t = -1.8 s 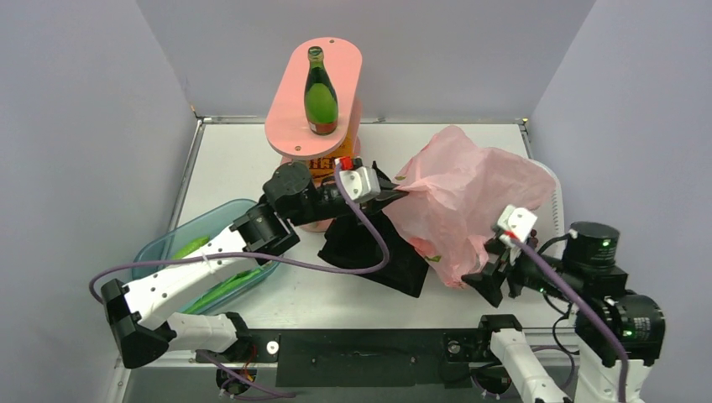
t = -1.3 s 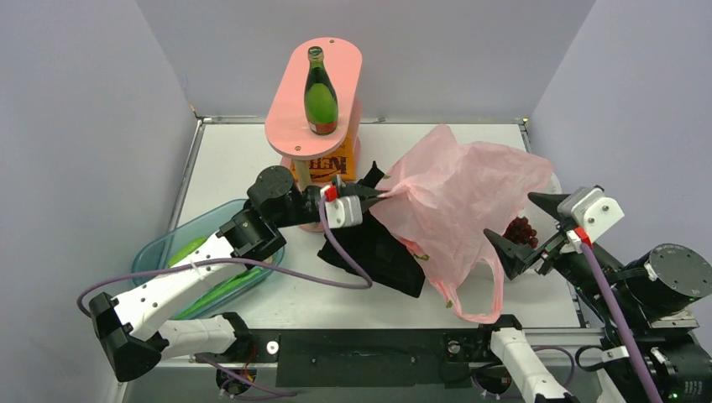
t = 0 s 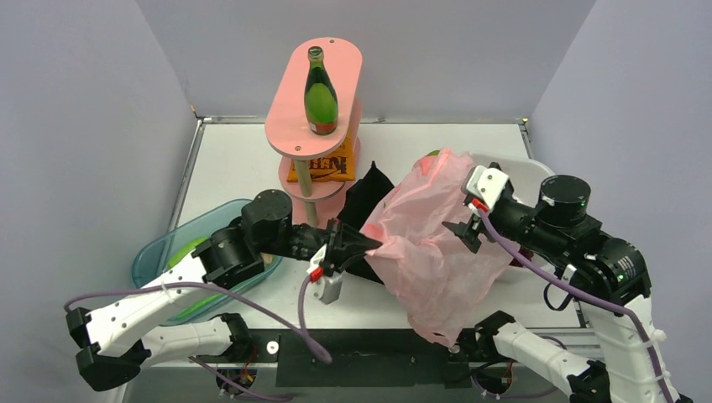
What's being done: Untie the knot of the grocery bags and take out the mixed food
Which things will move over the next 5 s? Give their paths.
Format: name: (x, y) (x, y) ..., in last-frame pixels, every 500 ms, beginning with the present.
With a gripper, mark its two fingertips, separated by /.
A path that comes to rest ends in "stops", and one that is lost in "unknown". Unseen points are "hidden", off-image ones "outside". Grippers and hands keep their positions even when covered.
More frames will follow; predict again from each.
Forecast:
pink plastic grocery bag: (438, 243) (436, 236) (436, 237) (442, 236) (443, 233) (438, 255) (442, 269) (435, 246) (382, 193) (384, 197) (393, 181)
robot's left gripper: (382, 245)/(382, 245) (365, 267)/(365, 267) (364, 269)/(364, 269) (389, 220)/(389, 220) (395, 178)/(399, 189) (401, 201)/(401, 216) (405, 224)/(405, 226) (396, 199)/(396, 199) (402, 132)/(402, 132) (416, 141)/(416, 141) (431, 143)/(431, 143)
robot's right gripper: (444, 217)/(461, 187) (438, 172)/(458, 146) (416, 184)/(431, 159) (408, 197)/(408, 197) (405, 214)/(405, 214) (393, 233)/(393, 233) (388, 244)/(388, 244) (418, 225)/(431, 187) (398, 207)/(418, 174) (387, 206)/(404, 166) (378, 181)/(401, 153)

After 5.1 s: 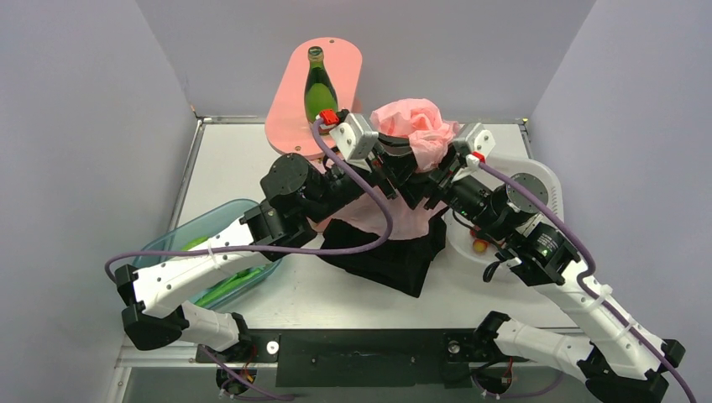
pink plastic grocery bag: (395, 174) (429, 157) (426, 167) (427, 181) (420, 188) (411, 192) (403, 198) (396, 205) (390, 195) (391, 210) (371, 232)
robot's left gripper: (434, 143)/(434, 143) (407, 179)/(407, 179) (388, 189)/(391, 215) (360, 141)/(368, 177) (406, 191)/(403, 217) (402, 173)/(413, 221) (411, 174)/(423, 223) (403, 203)/(403, 203) (387, 181)/(387, 181) (387, 208)/(387, 208) (369, 234)/(369, 234)
robot's right gripper: (389, 165)/(400, 153) (425, 156)/(425, 156) (417, 163)/(417, 163) (432, 187)/(432, 187) (407, 204)/(407, 204) (393, 196)/(393, 196) (378, 218)/(378, 218) (403, 206)/(413, 176) (445, 155)/(473, 141) (423, 190)/(438, 166) (411, 202)/(412, 182)

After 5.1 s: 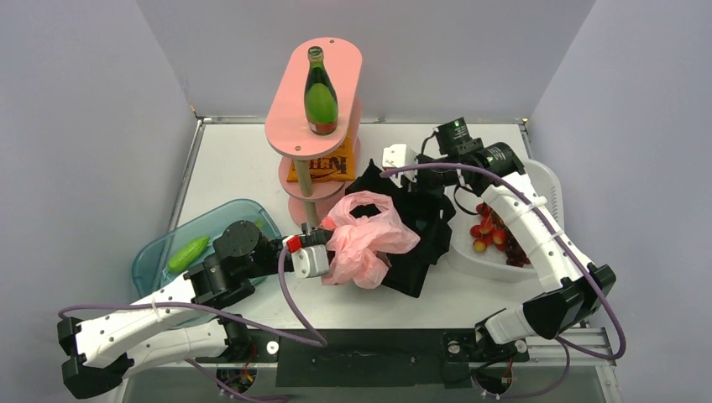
pink plastic grocery bag: (365, 238) (382, 225) (386, 236) (385, 245) (385, 242) (383, 245) (389, 228) (399, 204) (409, 180) stops
black fabric bag: (392, 232) (389, 230) (386, 229) (387, 233) (383, 233) (383, 233) (389, 216) (397, 193) (406, 171) stops
robot's left gripper: (371, 236)/(371, 236) (395, 206)/(395, 206) (383, 225)/(383, 225) (371, 231)/(385, 250) (381, 209)/(397, 237) (382, 217)/(385, 222) (382, 212)/(392, 234) (373, 173)/(391, 213) (319, 167)/(344, 205) (237, 158)/(276, 170) (204, 188)/(238, 183)
robot's right gripper: (412, 188)/(412, 187) (407, 176)/(407, 176) (405, 176)/(405, 176) (408, 178)/(408, 178) (407, 178)/(407, 178) (405, 177)/(405, 177) (407, 173)/(407, 173) (424, 143)/(424, 143) (444, 120)/(458, 120) (454, 101)/(483, 99) (469, 170)/(502, 165)

